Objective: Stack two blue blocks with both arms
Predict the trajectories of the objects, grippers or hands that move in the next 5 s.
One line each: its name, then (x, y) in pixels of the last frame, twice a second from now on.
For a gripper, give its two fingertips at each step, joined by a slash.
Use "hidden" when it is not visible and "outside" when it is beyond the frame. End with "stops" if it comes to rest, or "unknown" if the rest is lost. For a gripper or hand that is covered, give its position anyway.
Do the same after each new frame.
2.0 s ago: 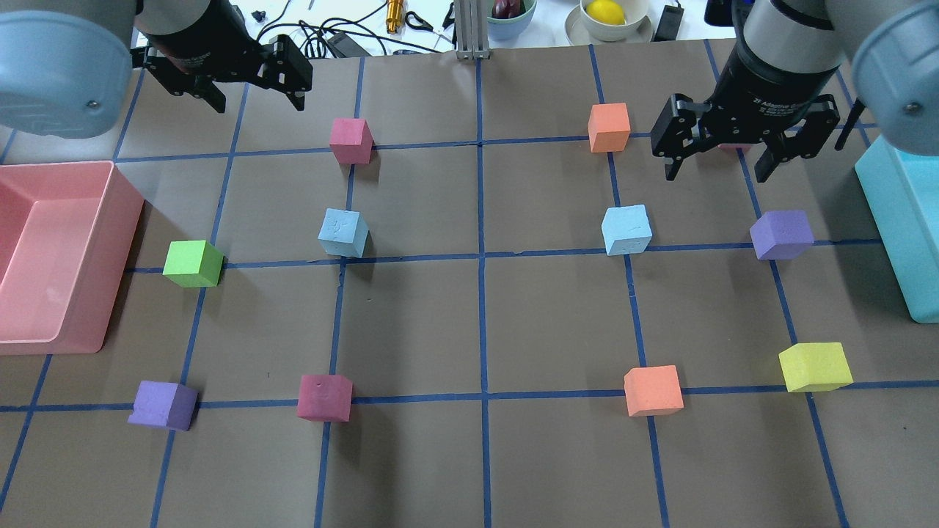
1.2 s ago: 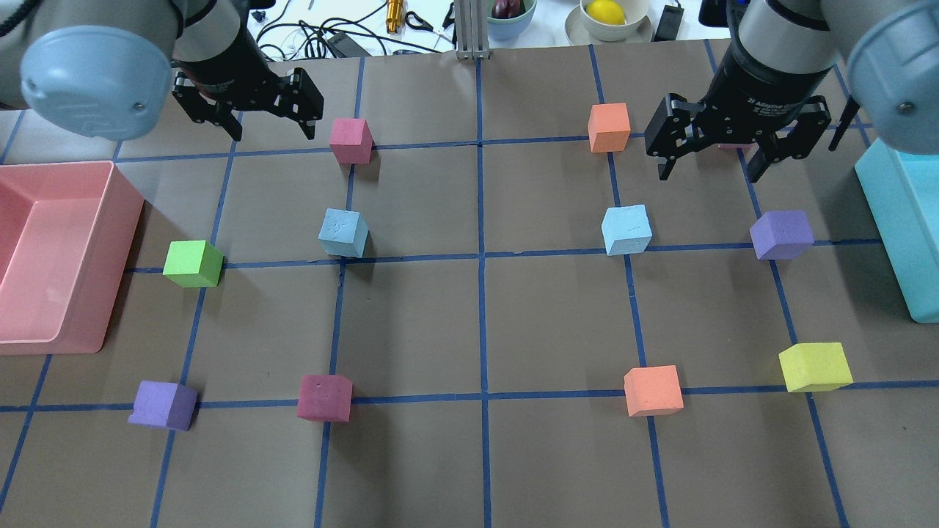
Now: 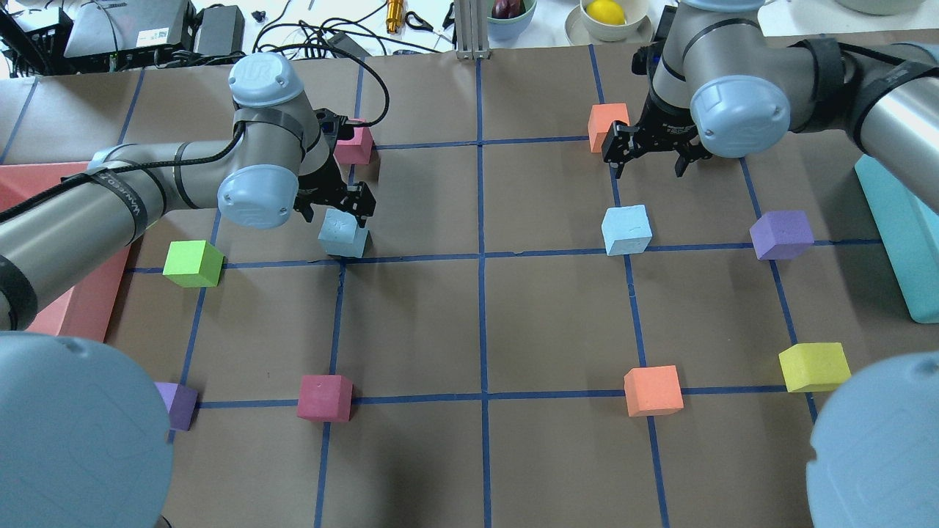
light blue block: (343, 233) (343, 233) (341, 228) (338, 210) (335, 186) (326, 168) (324, 163) (324, 161) (330, 149) (352, 144) (394, 133)
light blue block: (627, 230) (627, 230) (627, 230) (625, 208) (617, 154) (550, 137) (499, 154) (483, 166) stops
robot's left gripper: (314, 219)/(362, 224) (318, 229)/(364, 233) (329, 225)/(357, 227) (331, 208)/(357, 209) (324, 182)/(351, 183) (312, 162)/(341, 162) (312, 160)/(341, 159) (313, 158)/(341, 158) (316, 147)/(344, 146) (339, 142)/(366, 141) (381, 129)/(409, 126)
robot's right gripper: (620, 173)/(676, 172) (606, 201)/(658, 200) (601, 231)/(650, 231) (608, 221)/(642, 221) (597, 154)/(630, 155) (534, 132)/(565, 133) (485, 155)/(514, 156) (471, 168)/(499, 169) (463, 162)/(502, 163) (480, 130)/(529, 132) (583, 88)/(644, 96)

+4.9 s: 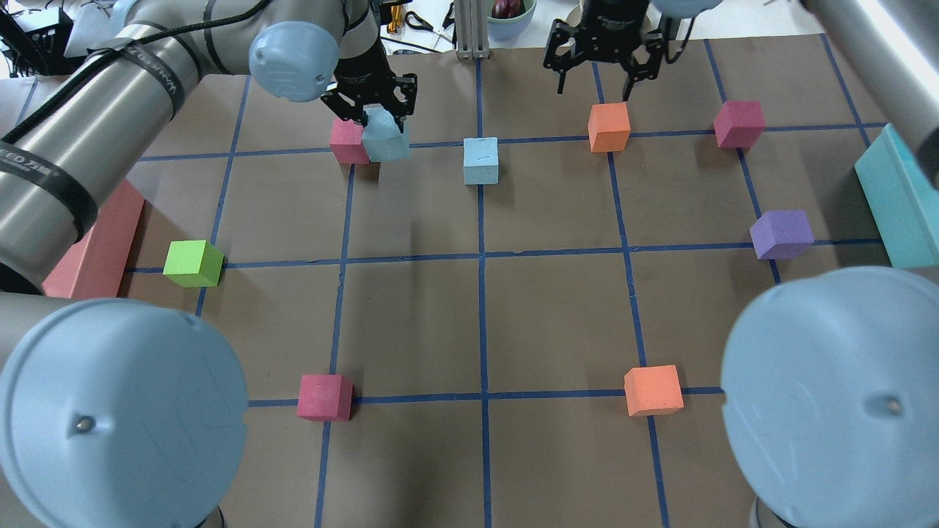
light blue block: (384, 135) (440, 121) (465, 125) (478, 133) (481, 138) stops
robot's left gripper: (371, 133)/(399, 130) (427, 115)/(454, 111) (452, 126)/(478, 121) (465, 133)/(491, 129) (466, 137)/(492, 133) (466, 140)/(492, 136) (461, 135)/(500, 128) (449, 125)/(500, 117) (355, 102)/(415, 100) (264, 119)/(334, 118) (241, 163)/(313, 166)
robot's right gripper: (564, 92)/(623, 99) (646, 122)/(717, 126) (657, 162)/(730, 165) (657, 177)/(733, 180) (680, 192)/(760, 189) (670, 192)/(748, 192) (665, 193)/(743, 190) (666, 191)/(743, 187) (666, 189)/(744, 185) (666, 189)/(744, 186) (657, 187)/(734, 186)

